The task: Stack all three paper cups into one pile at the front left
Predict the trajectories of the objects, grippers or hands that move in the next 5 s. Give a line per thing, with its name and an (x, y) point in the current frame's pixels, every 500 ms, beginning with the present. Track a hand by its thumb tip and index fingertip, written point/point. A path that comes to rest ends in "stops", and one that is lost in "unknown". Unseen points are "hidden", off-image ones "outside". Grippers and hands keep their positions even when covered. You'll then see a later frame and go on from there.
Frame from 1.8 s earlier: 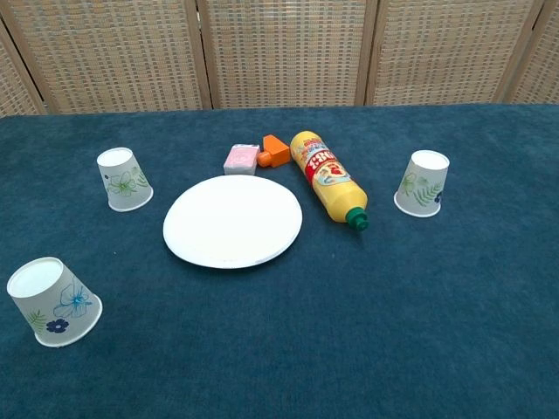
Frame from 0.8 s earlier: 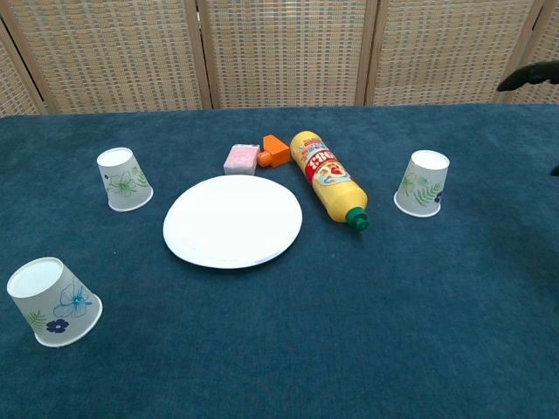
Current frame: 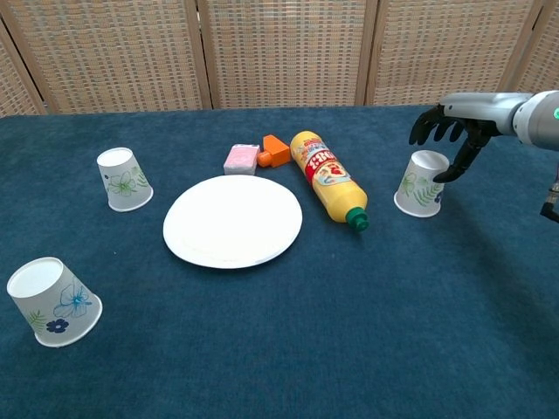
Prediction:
white floral paper cup: (423, 183) (418, 177) (350, 214) (290, 252) (266, 288) (266, 291) (266, 291) (266, 291) (266, 291) (262, 272) (173, 214)
left robot hand: outside outside outside outside outside outside (60, 186)/(135, 107) (182, 258)/(270, 198) (230, 286)/(300, 245) (240, 282)/(287, 248) (147, 226)/(188, 185)
right robot hand: (435, 180)/(411, 142) (427, 175)/(412, 147) (366, 212)/(336, 182) (314, 250)/(261, 210) (318, 265)/(222, 184) (372, 207)/(274, 116) outside outside outside outside outside

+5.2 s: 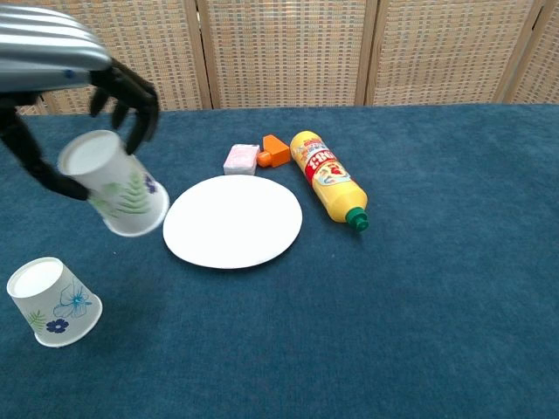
white floral paper cup: (115, 183) (12, 246) (29, 250) (45, 290) (49, 299) stops
white floral paper cup: hidden (124, 180) (124, 180) (124, 180) (124, 180) (124, 180) (124, 180) (125, 180) (125, 172) (103, 150) (32, 191)
left robot hand: (86, 196)/(129, 152) (0, 240)/(3, 203) (0, 253)/(36, 218) (0, 250)/(81, 205) (24, 196)/(111, 126) (74, 141)/(123, 74) (102, 164)/(135, 123) (109, 176)/(134, 141) (113, 172)/(128, 142) (84, 149)/(104, 115) (0, 184)/(36, 146)

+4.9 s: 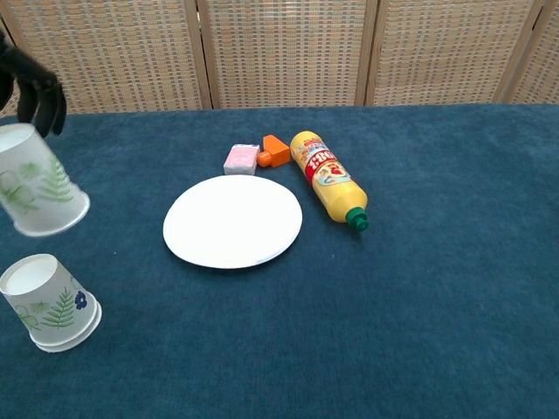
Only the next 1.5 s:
white floral paper cup: (36, 181) (16, 232) (17, 246) (45, 295)
left robot hand: (0, 175)/(40, 136) (0, 223)/(17, 188) (0, 237)/(21, 204) (0, 227)/(88, 161)

